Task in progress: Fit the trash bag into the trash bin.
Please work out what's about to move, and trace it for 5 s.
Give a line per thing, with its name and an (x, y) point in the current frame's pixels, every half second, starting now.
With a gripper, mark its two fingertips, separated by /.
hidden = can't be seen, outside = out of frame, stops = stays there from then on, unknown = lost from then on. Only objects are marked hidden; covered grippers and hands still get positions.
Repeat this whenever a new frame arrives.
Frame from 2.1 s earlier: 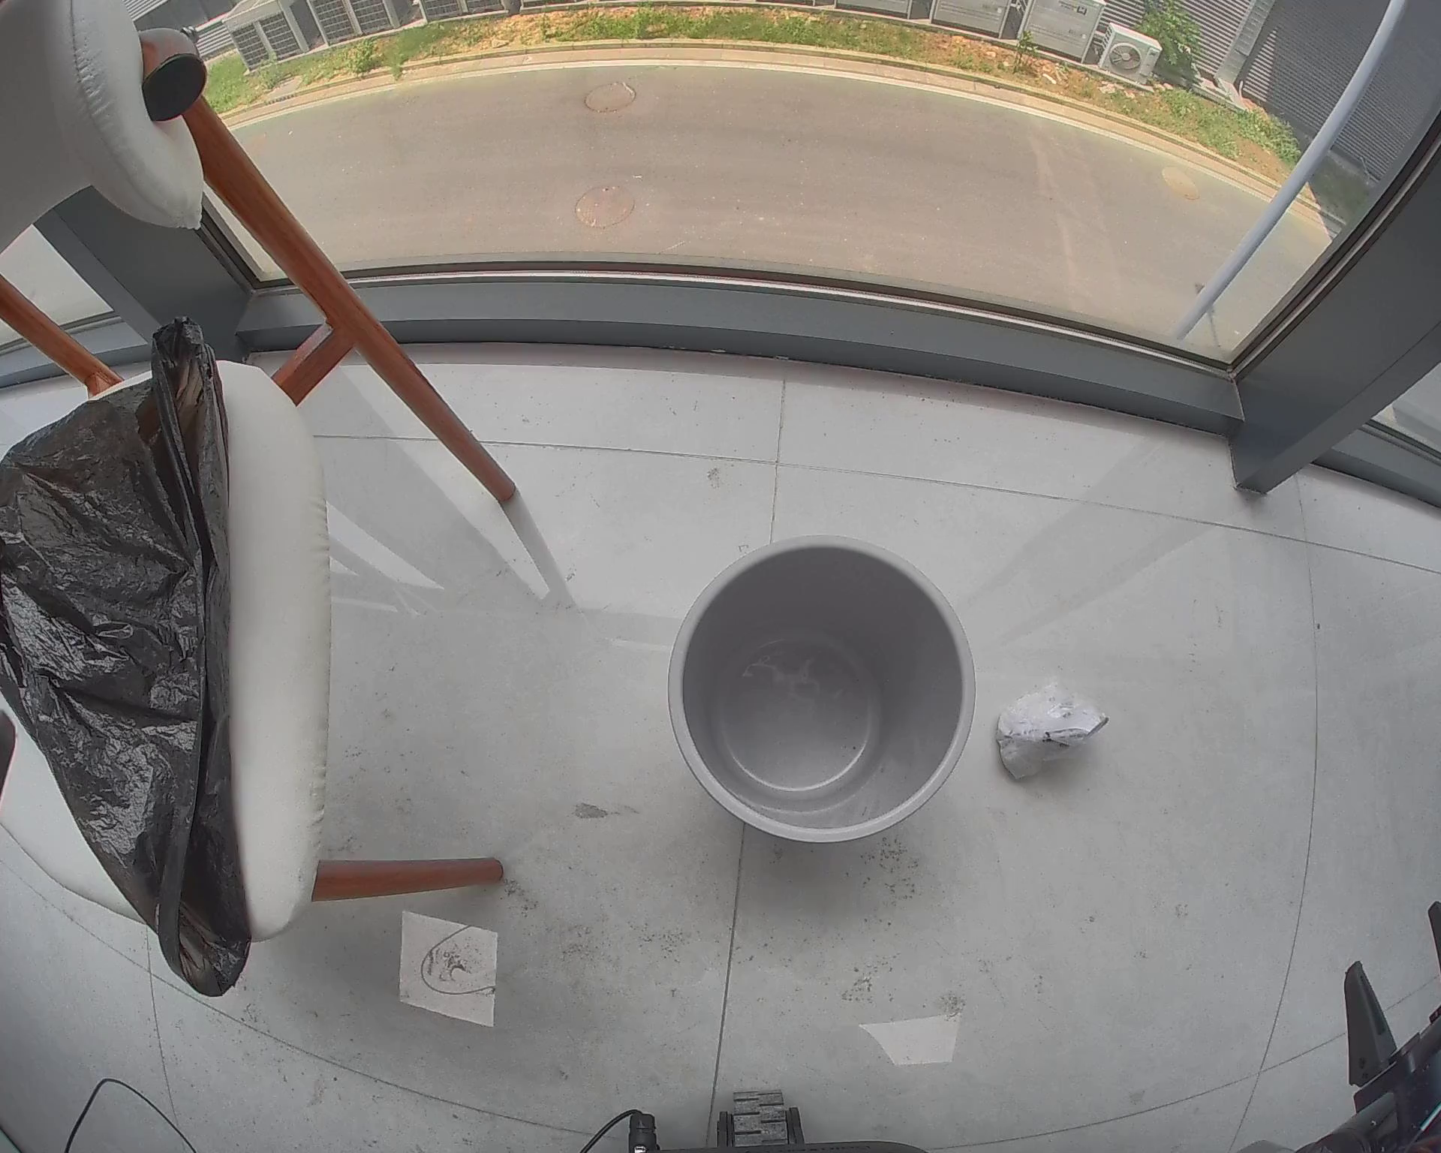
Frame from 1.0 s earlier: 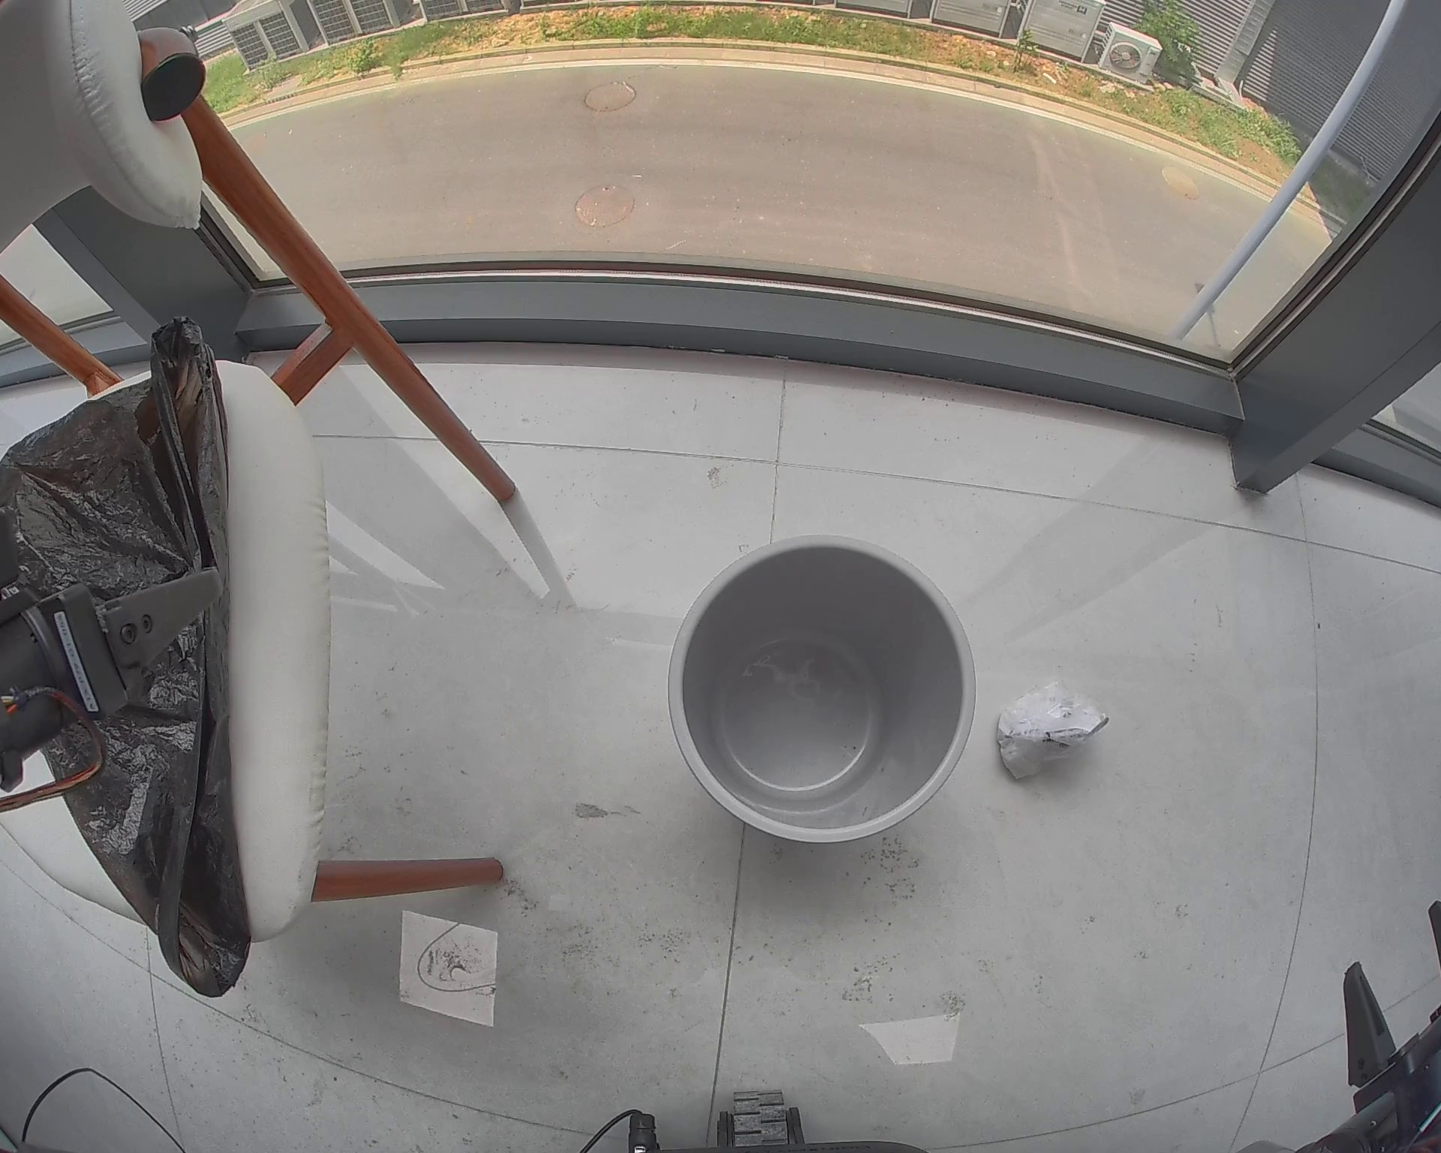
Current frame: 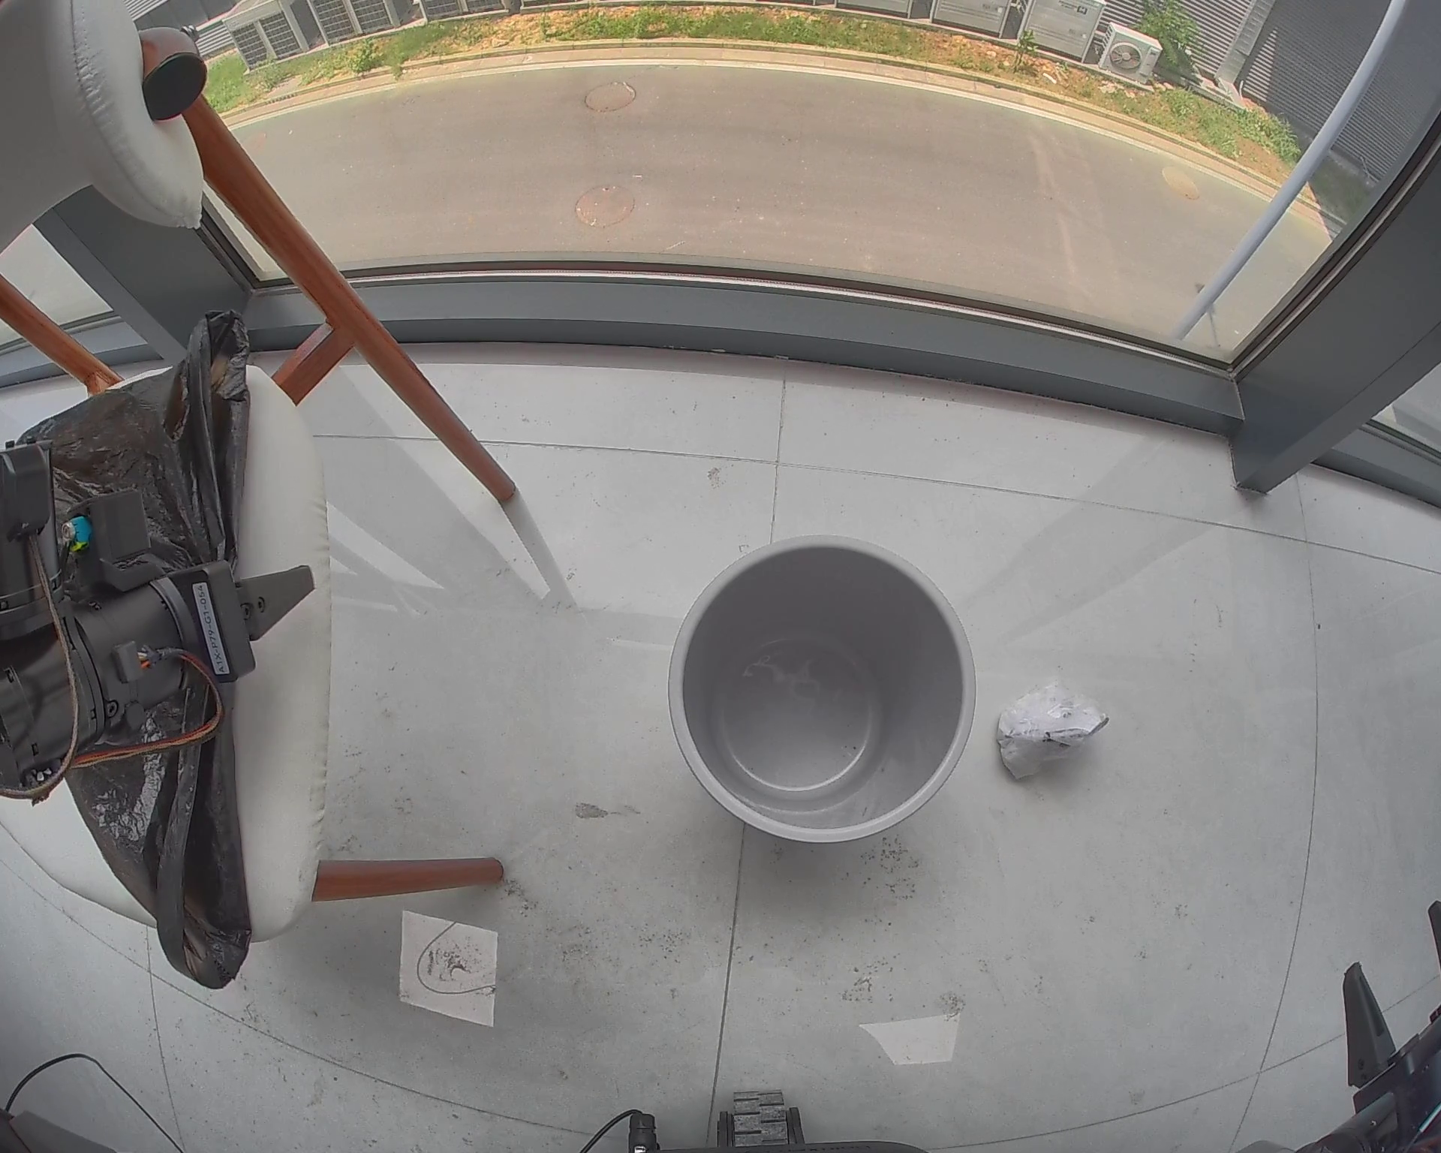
black trash bag: (140, 628) (156, 612) (127, 650) (110, 709) (133, 667) (164, 637) (186, 627) (203, 622) (306, 635) (446, 644) (446, 653)
crumpled white paper: (1047, 732) (1047, 732) (1047, 732) (1047, 732) (1047, 732) (1047, 732) (1033, 733) (1009, 734) (925, 741) (892, 752) (892, 752)
robot's left gripper: (234, 598)/(312, 583) (261, 592)/(267, 591) (207, 588)/(210, 584) (120, 582)/(118, 575) (112, 622)/(104, 616) (157, 586)/(148, 580) (157, 576)/(146, 570) (148, 603)/(136, 597) (190, 628)/(177, 622) (332, 581)/(325, 574) (374, 583)/(369, 577)

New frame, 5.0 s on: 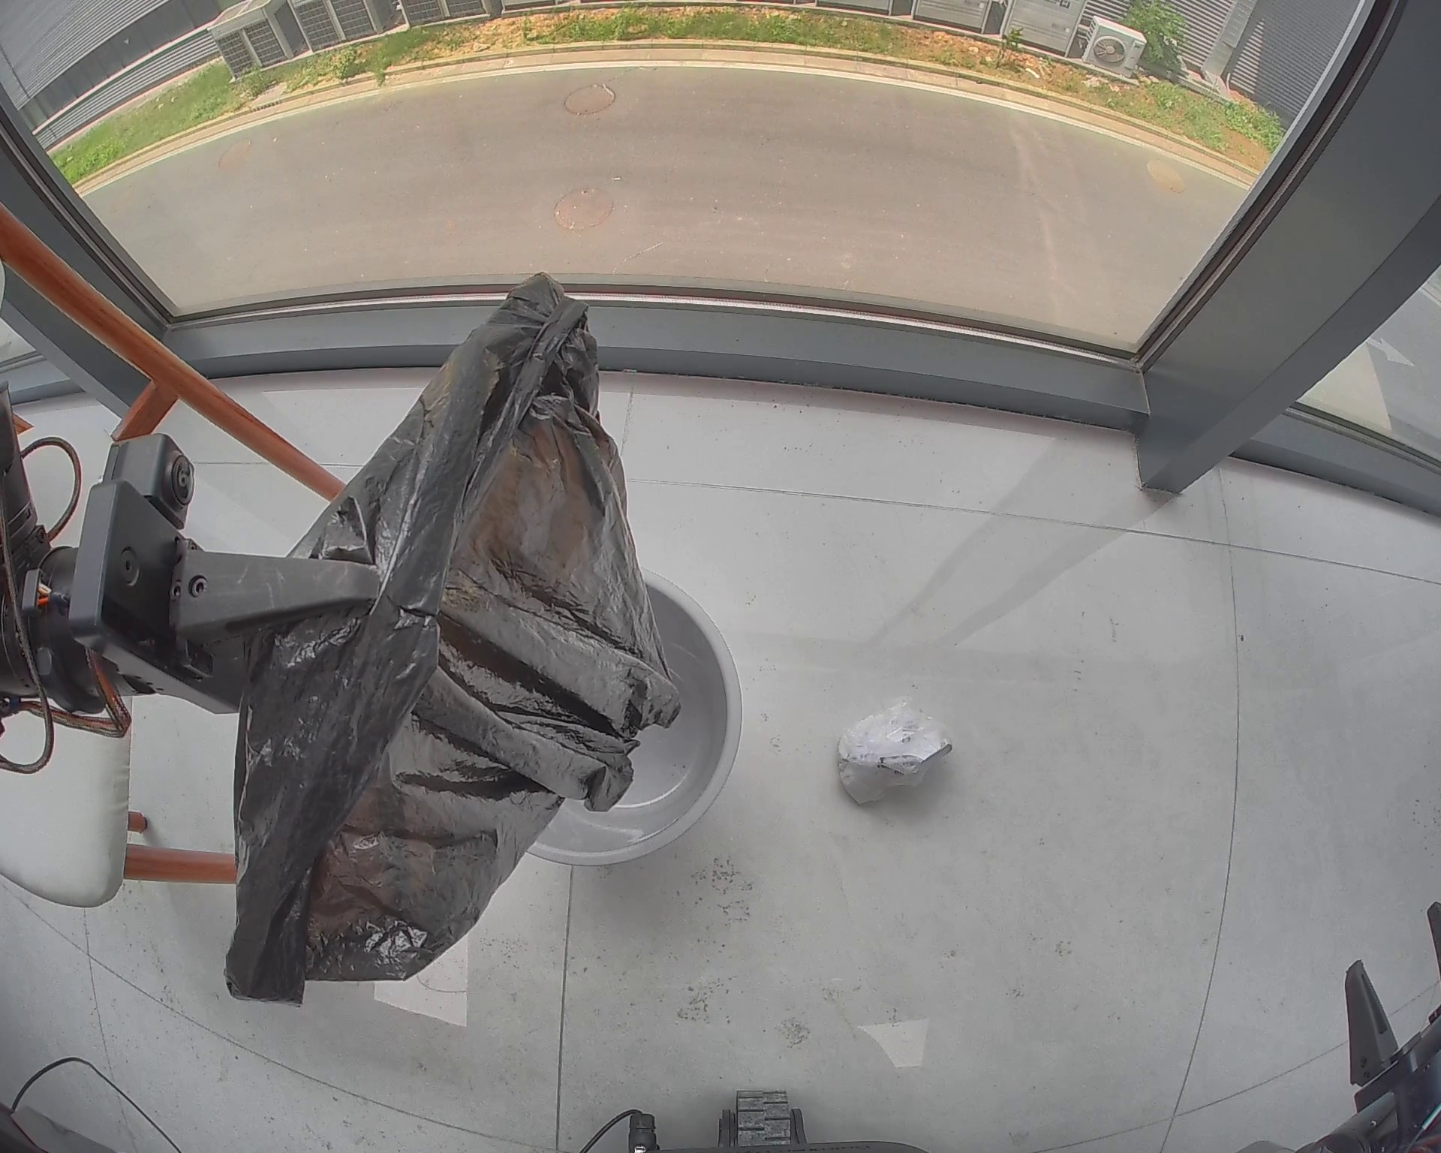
black trash bag: (446, 653) (468, 667) (482, 681) (481, 694) (480, 708) (493, 721) (527, 734) (544, 738) (553, 741) (558, 748) (574, 763)
robot's left gripper: (374, 583)/(369, 577) (397, 620)/(392, 616) (442, 590)/(442, 586) (491, 611)/(494, 610) (562, 748)/(567, 750) (531, 711)/(536, 718) (529, 834)/(533, 841) (539, 851)/(544, 858) (551, 856)/(555, 863) (556, 858)/(561, 866) (569, 879)/(573, 886)
robot's right gripper: (1355, 964)/(1430, 912) (1355, 964)/(1431, 912) (1355, 964)/(1430, 912) (1355, 964)/(1430, 912) (1356, 964)/(1431, 912) (1357, 963)/(1432, 912) (1382, 938)/outside (1357, 919)/(1398, 860) (1271, 832)/(1304, 815) (1139, 762)/(1185, 790) (1005, 726)/(1091, 755)

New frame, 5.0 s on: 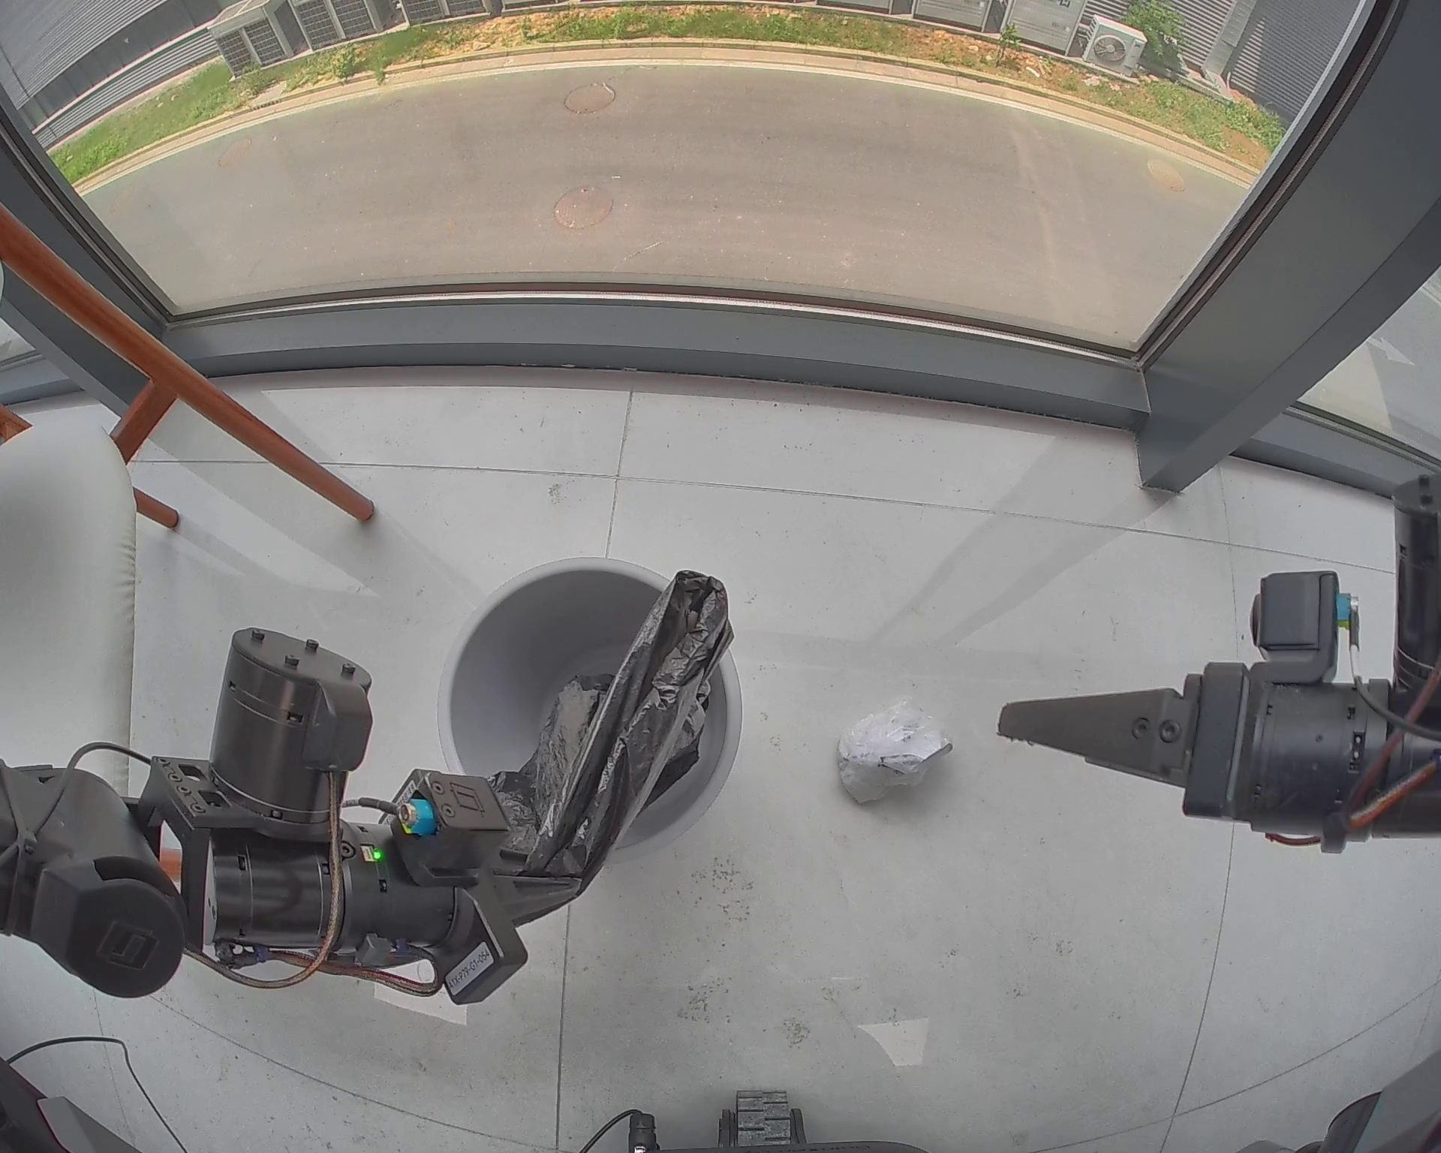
black trash bag: (574, 763) (572, 784) (574, 773) (575, 767) (579, 771) (585, 779) (592, 790) (581, 734) (592, 763) (615, 782) (629, 776)
robot's left gripper: (569, 879)/(573, 886) (552, 894)/(555, 902) (559, 874)/(563, 882) (564, 874)/(567, 881) (572, 878)/(575, 886) (565, 875)/(569, 882) (563, 871)/(567, 879) (571, 827)/(575, 833) (571, 842)/(575, 848) (580, 847)/(608, 885) (564, 814)/(648, 924)
robot's right gripper: (1005, 726)/(1091, 755) (885, 674)/(1003, 711) (749, 693)/(888, 720) (680, 694)/(819, 719) (655, 686)/(791, 707) (675, 722)/(809, 731) (732, 732)/(751, 733) (736, 635)/(742, 635) (743, 669)/(749, 668) (762, 712)/(767, 712) (761, 707)/(767, 706)

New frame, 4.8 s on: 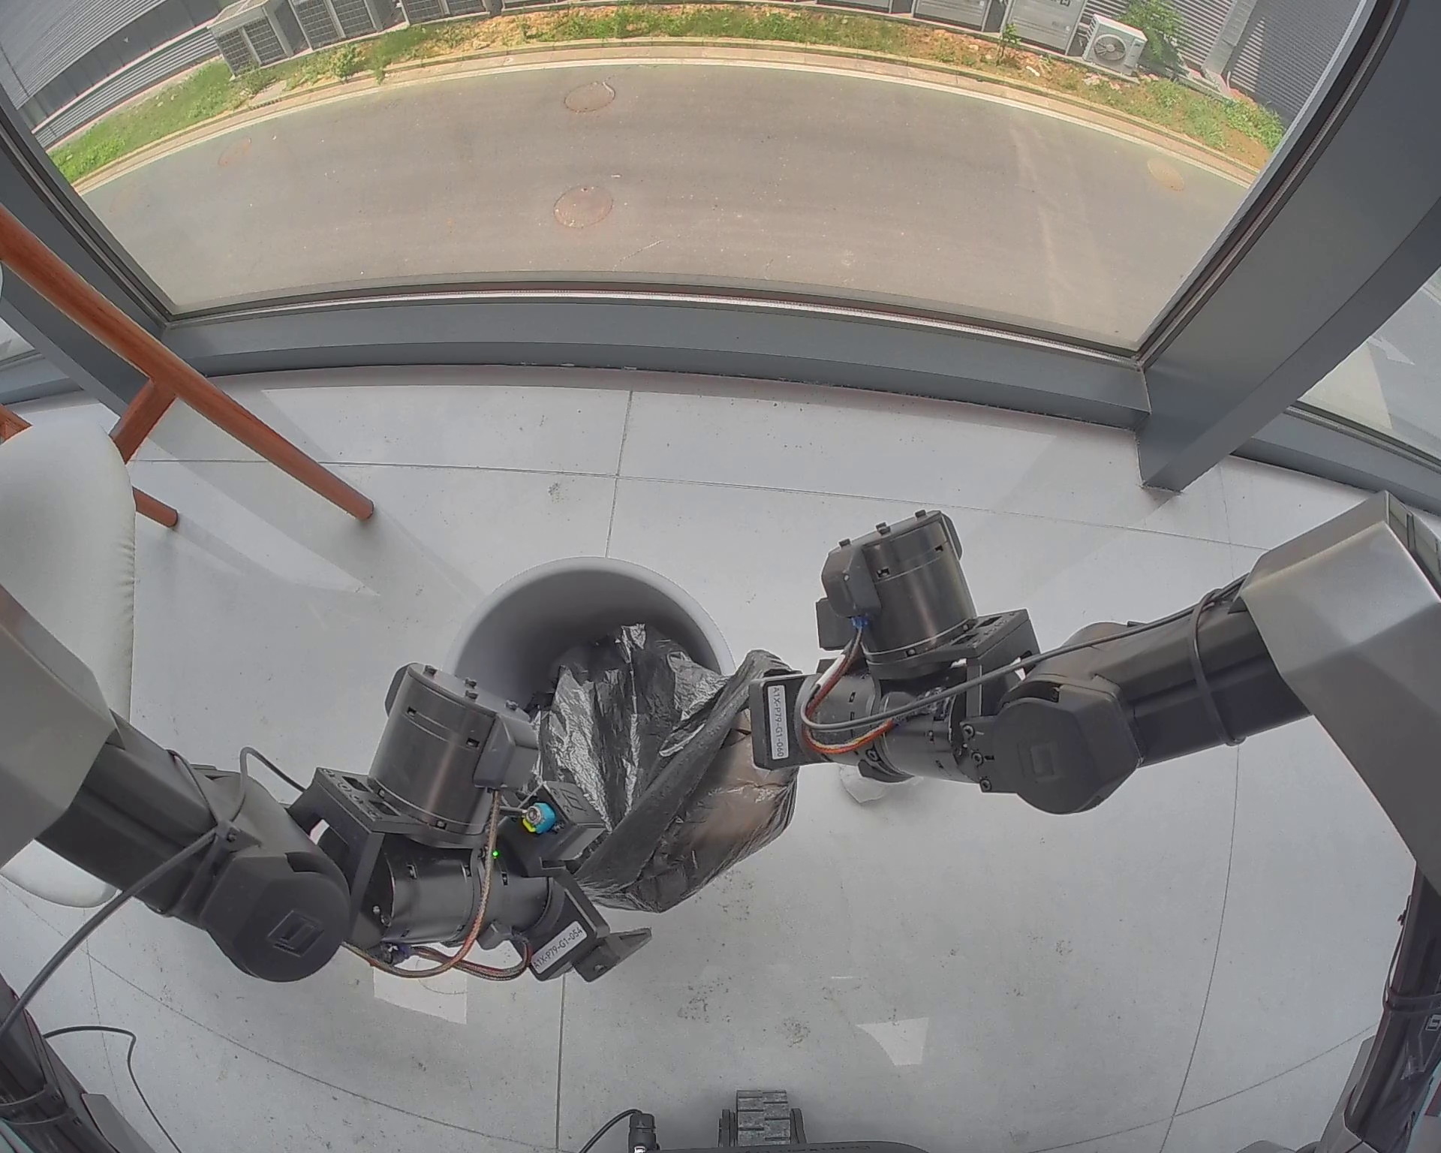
black trash bag: (630, 781) (626, 768) (626, 772) (623, 754) (618, 727) (618, 689) (625, 673) (621, 685) (618, 696) stops
robot's left gripper: (558, 822)/(642, 933) (586, 781)/(672, 886) (635, 823)/(640, 827) (609, 763)/(614, 767) (555, 634)/(560, 637) (540, 553)/(546, 556) (549, 531)/(554, 534) (540, 536)/(546, 538) (518, 520)/(533, 527) (468, 555)/(573, 608) (499, 656)/(612, 714)
robot's right gripper: (763, 712)/(768, 711) (752, 682)/(758, 682) (765, 696)/(770, 696) (770, 699)/(775, 698) (724, 633)/(729, 632) (749, 557)/(754, 555) (713, 538)/(797, 515) (737, 641)/(835, 602) (760, 659)/(858, 618) (761, 658)/(860, 616) (751, 667)/(850, 623)

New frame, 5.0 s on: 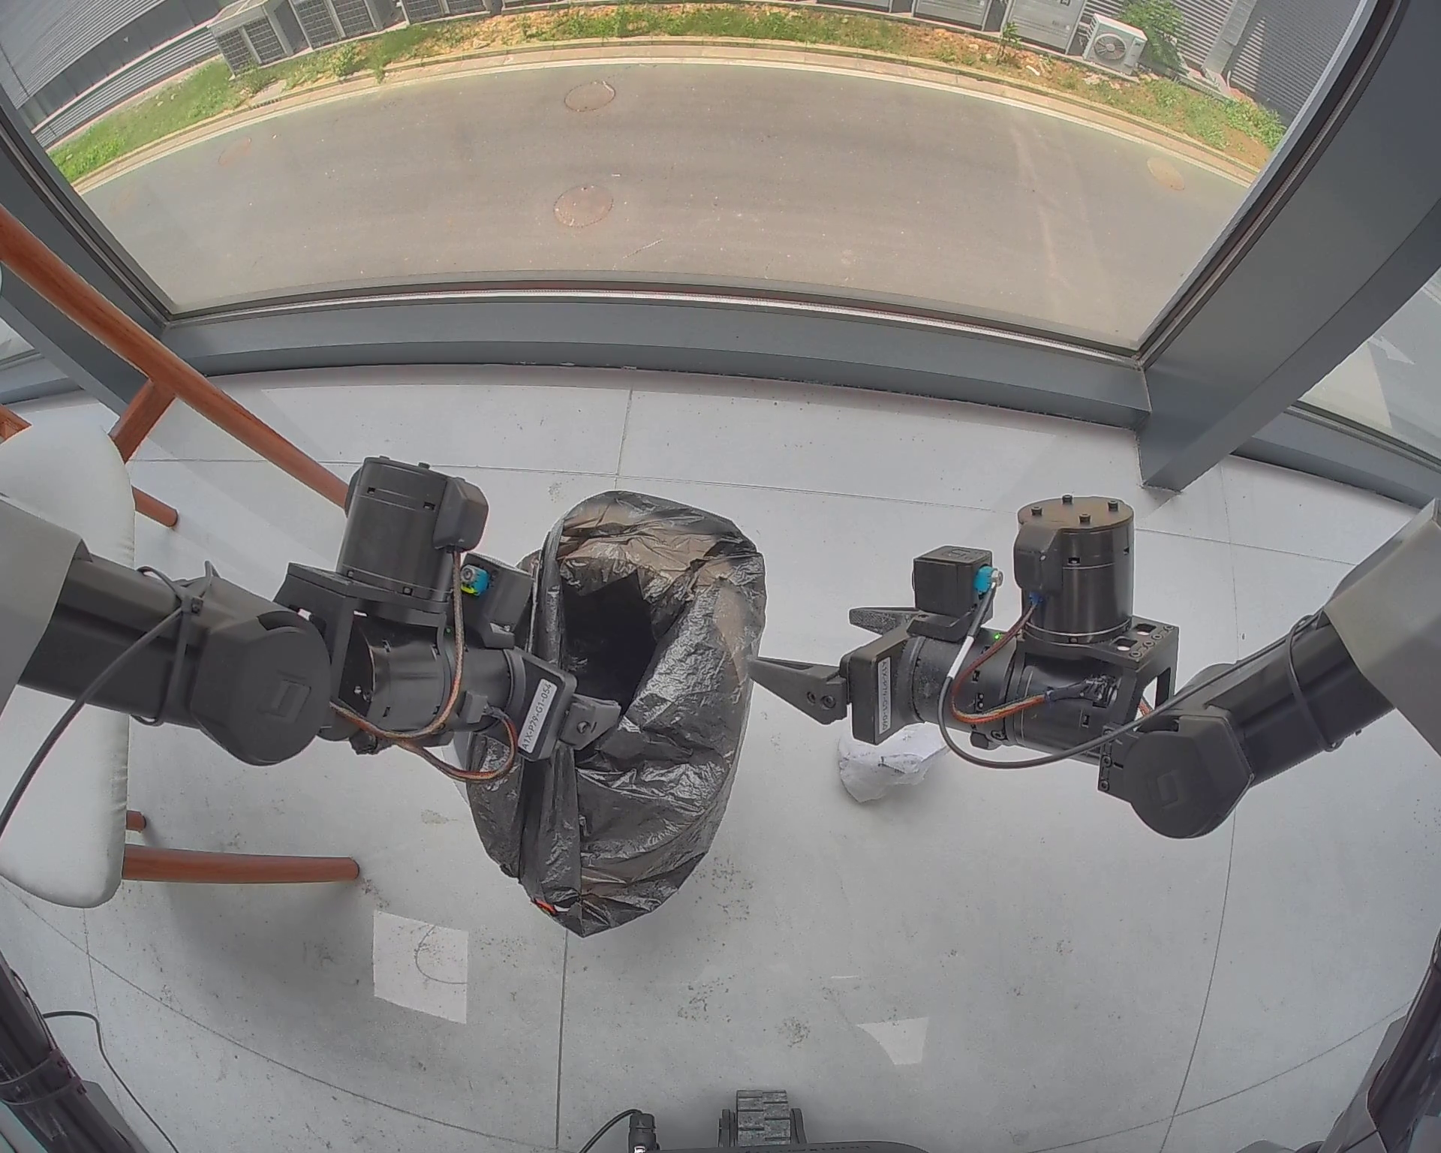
black trash bag: (615, 700) (615, 700) (616, 704) (614, 696) (598, 697) (576, 700) (565, 709) (576, 719) (579, 721) (579, 721) (566, 721)
robot's left gripper: (499, 656)/(612, 714) (520, 663)/(629, 718) (559, 693)/(566, 696) (547, 670)/(552, 672) (451, 642)/(456, 644) (378, 642)/(383, 644) (335, 671)/(345, 676) (282, 686)/(380, 735) (271, 664)/(382, 705) (250, 675)/(362, 720) (242, 646)/(353, 689)
robot's right gripper: (751, 667)/(850, 623) (747, 668)/(847, 623) (748, 671)/(847, 626) (775, 686)/(873, 640) (786, 703)/(883, 660) (786, 728)/(883, 682) (787, 733)/(883, 686) (814, 730)/(911, 688) (966, 763)/(1056, 731) (1065, 806)/(1151, 785) (1095, 782)/(1178, 770)

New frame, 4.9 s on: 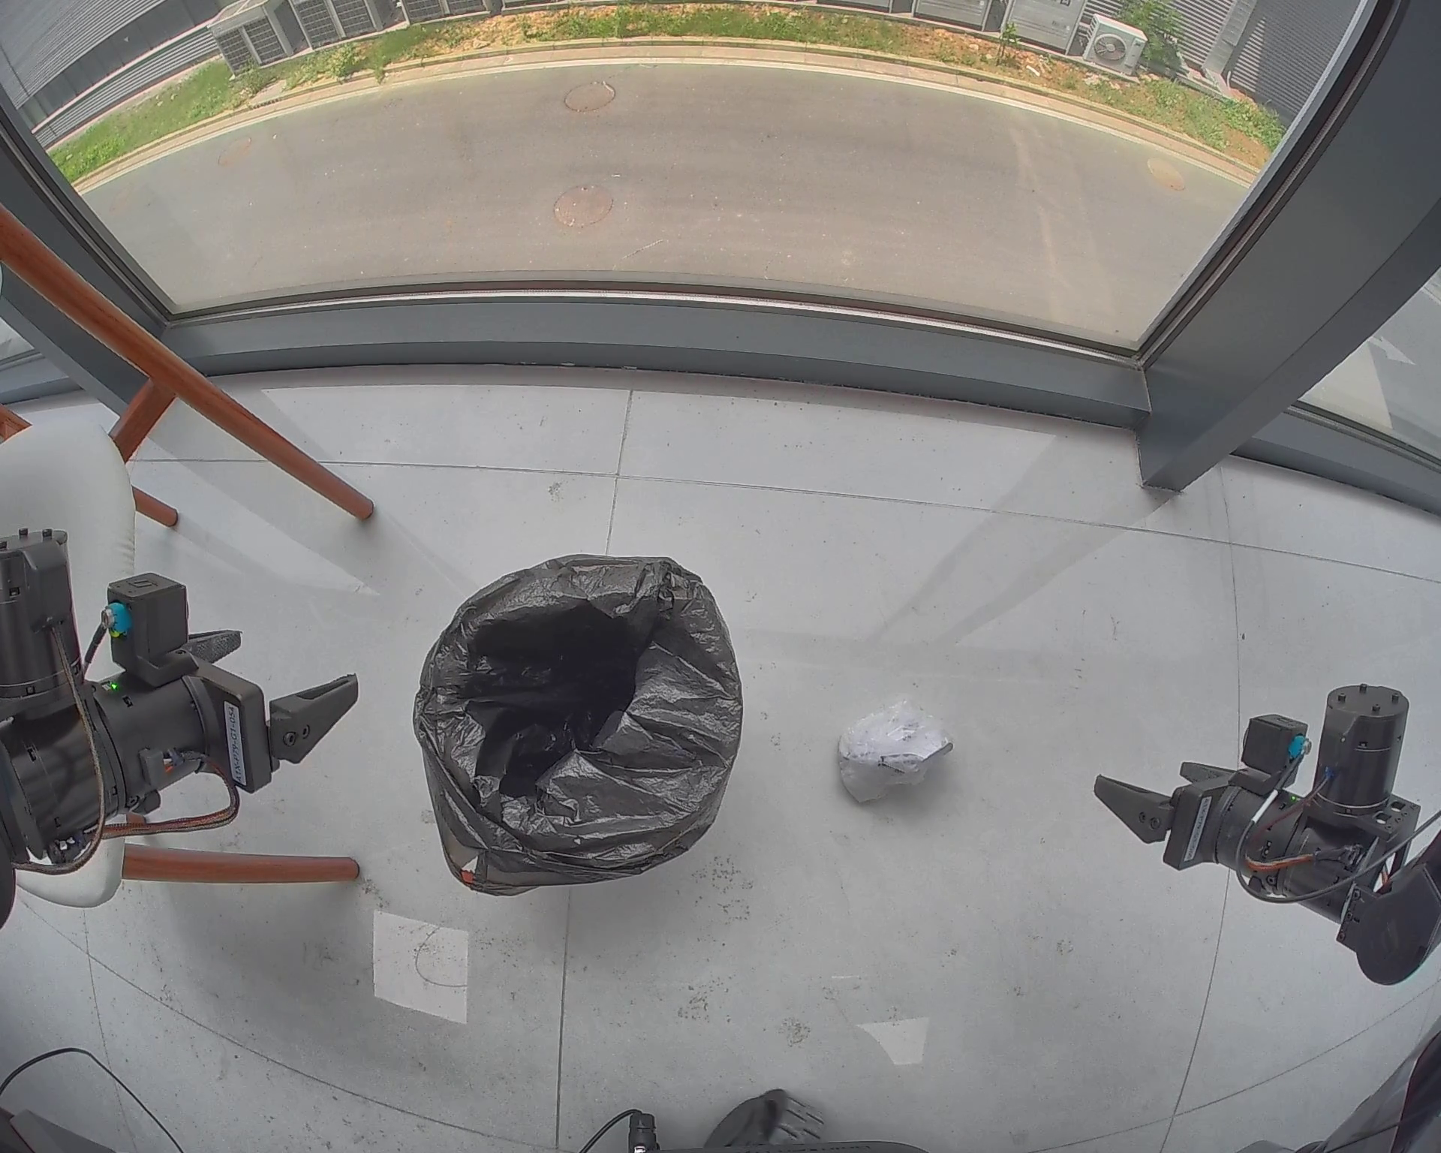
black trash bag: (579, 721) (517, 721) (471, 715) (464, 677) (490, 630) (538, 624) (576, 619) stops
crumpled white paper: (892, 752) (835, 754) (794, 751) (787, 721) (809, 683) (850, 677) (883, 673) (884, 677) (892, 696) (851, 653) (811, 610)
robot's left gripper: (242, 644)/(353, 687) (242, 658)/(353, 702) (241, 642)/(352, 681) (242, 637)/(352, 672) (231, 611)/(343, 643) (223, 613)/(336, 641) (223, 618)/(336, 644) (217, 634)/(327, 659) stops
robot's right gripper: (1100, 789)/(1183, 776) (1067, 768)/(1152, 754) (927, 778)/(1020, 751) (827, 753)/(923, 736) (800, 709)/(897, 718) (836, 681)/(919, 728) (863, 616)/(924, 693) (887, 656)/(942, 727) (913, 711)/(918, 716) (931, 550)/(935, 557) (931, 551)/(937, 558)

